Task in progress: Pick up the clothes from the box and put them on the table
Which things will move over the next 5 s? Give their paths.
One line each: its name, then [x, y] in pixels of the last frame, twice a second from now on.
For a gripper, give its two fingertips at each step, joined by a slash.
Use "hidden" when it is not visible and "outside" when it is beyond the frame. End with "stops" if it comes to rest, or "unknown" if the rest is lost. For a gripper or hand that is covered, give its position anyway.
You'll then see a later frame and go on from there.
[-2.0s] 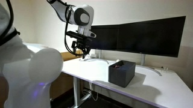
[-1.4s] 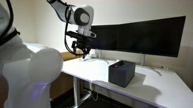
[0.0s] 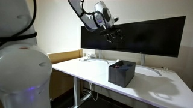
gripper: [121, 41]/[113, 43] [131, 46]/[122, 48] [130, 53]/[121, 54] [133, 57]/[124, 57] [131, 58]/[122, 58] [131, 58]/[122, 58] [129, 59]/[120, 59] [130, 64]/[121, 64] [130, 67]/[121, 66] [130, 67]/[121, 66] [128, 67]/[123, 67]

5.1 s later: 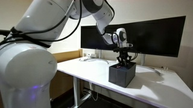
gripper: [127, 67]/[123, 67] [125, 67]/[124, 67] [129, 66]/[125, 66] [132, 67]/[123, 66] [131, 68]/[122, 67] [133, 68]/[124, 67] [135, 70]/[126, 69] [135, 70]/[127, 69] [133, 69]/[129, 69] [131, 69]/[131, 69] [131, 68]/[129, 68]

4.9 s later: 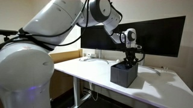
gripper: [131, 69]/[130, 68] [127, 66]/[126, 66] [124, 61]/[123, 61] [127, 63]/[122, 63] [129, 67]/[120, 66] [129, 67]/[121, 67] [126, 67]/[122, 67] [125, 67]/[123, 67] [130, 67]/[124, 65] [130, 69]/[122, 67] [129, 69]/[122, 67]

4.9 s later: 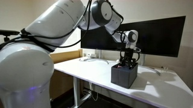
dark gray fabric box: [124, 75] [124, 75] [125, 75] [125, 75] [125, 75] [125, 74] [123, 72] stops
navy blue garment: [125, 71] [125, 71] [125, 71] [125, 71] [125, 70] [125, 70] [124, 66] [123, 62] [122, 57] [118, 50] [111, 45]
gripper: [130, 69]/[122, 67] [129, 70]/[122, 67] [130, 72]/[123, 68] [129, 72]/[124, 69] [128, 72]/[125, 71] [127, 71]/[126, 71] [126, 65]/[126, 65] [124, 58]/[123, 57] [124, 50]/[123, 50] [122, 42]/[121, 42] [114, 38]/[114, 38]

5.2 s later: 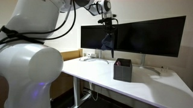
navy blue garment: [108, 44] [99, 45] [90, 46] [84, 51] [83, 57] [88, 63] [90, 66] stops
gripper: [111, 37]/[110, 37] [100, 37]/[100, 37] [92, 40]/[91, 40] [86, 45]/[85, 45] [85, 50]/[84, 50] [92, 59]/[91, 59] [94, 61]/[93, 61] [91, 60]/[87, 60] [91, 61]/[85, 61] [96, 55]/[90, 56] [107, 49]/[100, 49]

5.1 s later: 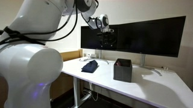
gripper: [111, 48]/[104, 49] [126, 48]/[117, 49] [132, 52]/[122, 53] [131, 59]/[122, 59] [127, 62]/[118, 61] [126, 65]/[117, 64] [123, 67]/[114, 66] [121, 68]/[117, 66] [117, 67]/[117, 67] [118, 63]/[117, 63] [119, 52]/[118, 52]

